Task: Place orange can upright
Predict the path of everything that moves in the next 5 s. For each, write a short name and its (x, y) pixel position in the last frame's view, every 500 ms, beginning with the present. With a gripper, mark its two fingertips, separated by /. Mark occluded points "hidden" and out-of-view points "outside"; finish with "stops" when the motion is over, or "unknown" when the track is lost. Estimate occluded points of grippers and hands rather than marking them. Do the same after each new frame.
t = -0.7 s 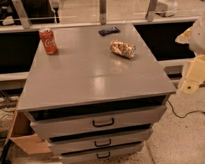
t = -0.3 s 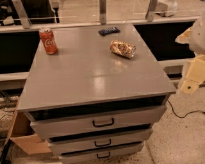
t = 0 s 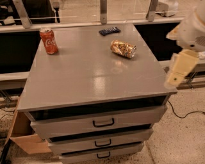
orange can: (123, 49) (123, 49) (123, 49) (123, 49) (123, 49) (123, 49) (123, 49) (123, 44) (125, 38) (127, 34) (132, 34)
robot gripper: (168, 87)/(167, 37) (149, 69)/(152, 33) (136, 57)/(141, 31) (127, 51)/(133, 32) (120, 52)/(127, 34) (114, 54)/(122, 37) (113, 56)/(119, 41) (114, 50)/(119, 37) (115, 43)/(119, 31) (118, 38)/(120, 27) (124, 36)/(124, 25)

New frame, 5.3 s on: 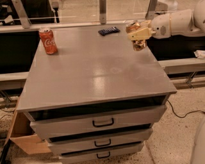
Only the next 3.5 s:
orange can: (136, 36) (138, 41) (140, 46) (141, 49) (141, 51) stops
robot gripper: (129, 37)/(129, 27) (130, 42)/(131, 32) (134, 46)/(135, 37) (135, 49)/(137, 40) (135, 52)/(138, 42) (137, 56)/(139, 41) (147, 60)/(148, 36) (156, 62)/(158, 33)

